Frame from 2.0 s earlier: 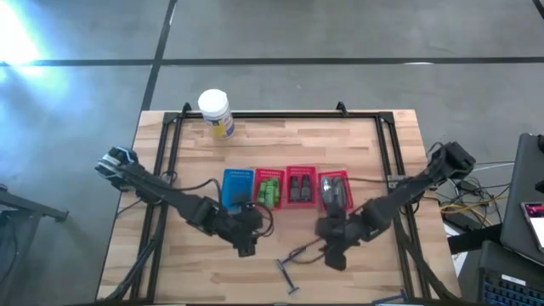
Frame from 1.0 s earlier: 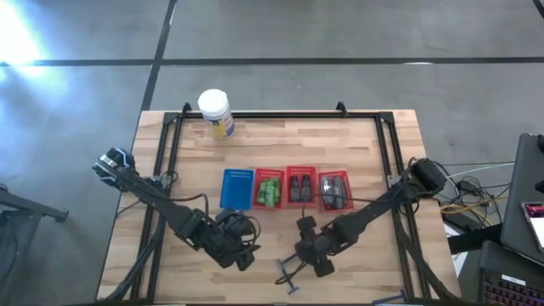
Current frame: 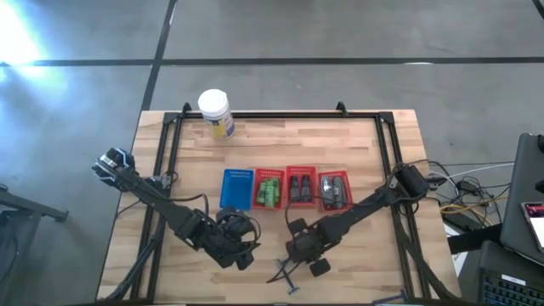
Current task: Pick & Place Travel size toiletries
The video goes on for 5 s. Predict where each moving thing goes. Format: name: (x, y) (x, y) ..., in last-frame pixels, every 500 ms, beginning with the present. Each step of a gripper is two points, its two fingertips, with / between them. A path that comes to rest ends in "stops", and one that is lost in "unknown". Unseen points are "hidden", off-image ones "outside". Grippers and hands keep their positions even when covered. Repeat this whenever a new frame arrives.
dark blue disposable razor: (290, 258) (288, 250) (275, 216) (265, 181) (264, 175) (263, 168) (263, 168) (264, 167) (264, 168) (261, 172) (255, 172)
robot's left gripper: (254, 230)/(261, 244) (255, 229)/(261, 243) (248, 203)/(255, 219) (245, 185)/(254, 198) (255, 171)/(262, 183) (262, 165)/(264, 179) (266, 165)/(265, 181) (267, 165)/(266, 174) (268, 168)/(267, 173) (267, 168)/(268, 173) (262, 167)/(263, 171)
robot's right gripper: (303, 256)/(300, 250) (302, 250)/(302, 250) (284, 221)/(284, 220) (269, 194)/(269, 193) (267, 189)/(267, 188) (266, 183)/(266, 181) (266, 181)/(266, 179) (266, 176)/(266, 175) (266, 177)/(266, 175) (266, 182)/(269, 172) (267, 188)/(271, 174)

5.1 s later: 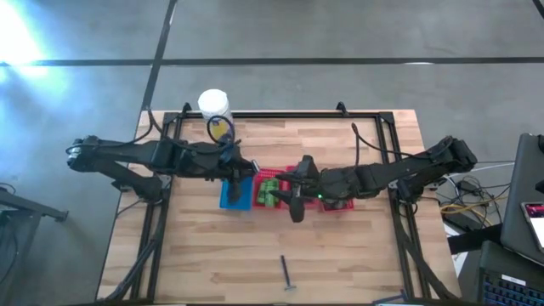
dark blue disposable razor: (253, 172) hidden (247, 195) (248, 195) (248, 195) (248, 195) (251, 195) (252, 195) hidden hidden hidden
robot's left gripper: (259, 166)/(260, 170) (238, 177)/(239, 181) (244, 189)/(245, 192) (242, 190)/(243, 194) (242, 192)/(242, 192) (241, 188)/(244, 195) (251, 192)/(250, 201) (257, 193)/(256, 203) (258, 196)/(259, 205) (258, 195)/(257, 204) (255, 196)/(255, 200)
robot's right gripper: (270, 190)/(275, 176) (281, 190)/(287, 178) (285, 191)/(292, 180) (286, 191)/(294, 177) (286, 189)/(294, 178) (285, 192)/(293, 182) (285, 195)/(295, 184) (302, 188)/(312, 177) (307, 181)/(318, 168) stops

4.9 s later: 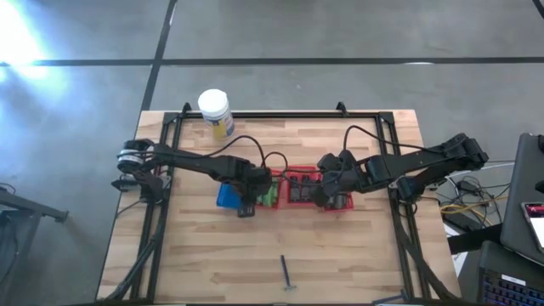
robot's left gripper: (254, 196)/(254, 201) (259, 191)/(259, 194) (233, 188)/(234, 191) (230, 192)/(231, 197) (239, 189)/(237, 204) (265, 212)/(256, 225) (275, 223)/(265, 235) (276, 245)/(265, 257) (294, 266)/(283, 277) (290, 264)/(280, 273) (281, 265)/(278, 267)
robot's right gripper: (311, 180)/(320, 169) (312, 179)/(320, 169) (311, 179)/(321, 168) (310, 179)/(321, 167) (310, 181)/(320, 169) (313, 180)/(323, 169) (331, 192)/(340, 180) (332, 232)/(339, 223) (341, 251)/(345, 240) stops

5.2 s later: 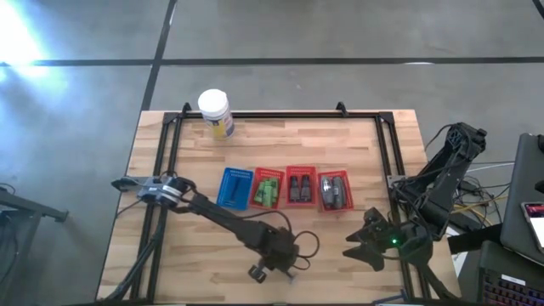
dark blue disposable razor: (284, 269) (260, 227) (230, 178) (231, 181) (231, 184) stops
robot's left gripper: (278, 264)/(277, 265) (264, 245)/(264, 247) (228, 188)/(229, 189) (228, 197)/(229, 197) (230, 191)/(231, 191) (230, 191)/(235, 192) (247, 200)/(250, 206) (250, 188)/(251, 191) (216, 161)/(217, 164) (209, 166)/(211, 169) (207, 162)/(209, 165)
robot's right gripper: (344, 254)/(347, 241) (344, 252)/(347, 238) (343, 244)/(346, 231) (343, 244)/(346, 230) (343, 243)/(346, 230) (343, 242)/(346, 231) (345, 239)/(346, 229) (325, 203)/(319, 195) (338, 162)/(334, 152) (350, 169)/(344, 159) (344, 178)/(341, 168)

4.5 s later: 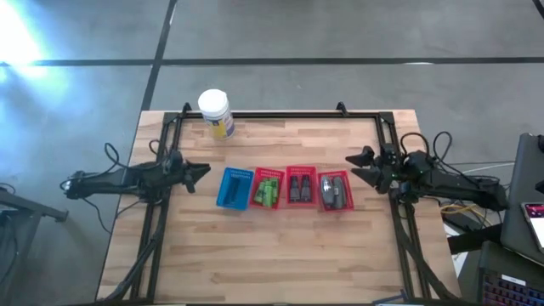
robot's right gripper: (350, 169)/(344, 159) (344, 178)/(341, 168) (342, 178)/(340, 169) (346, 176)/(342, 166) (346, 176)/(343, 167) (346, 188)/(344, 172) stops

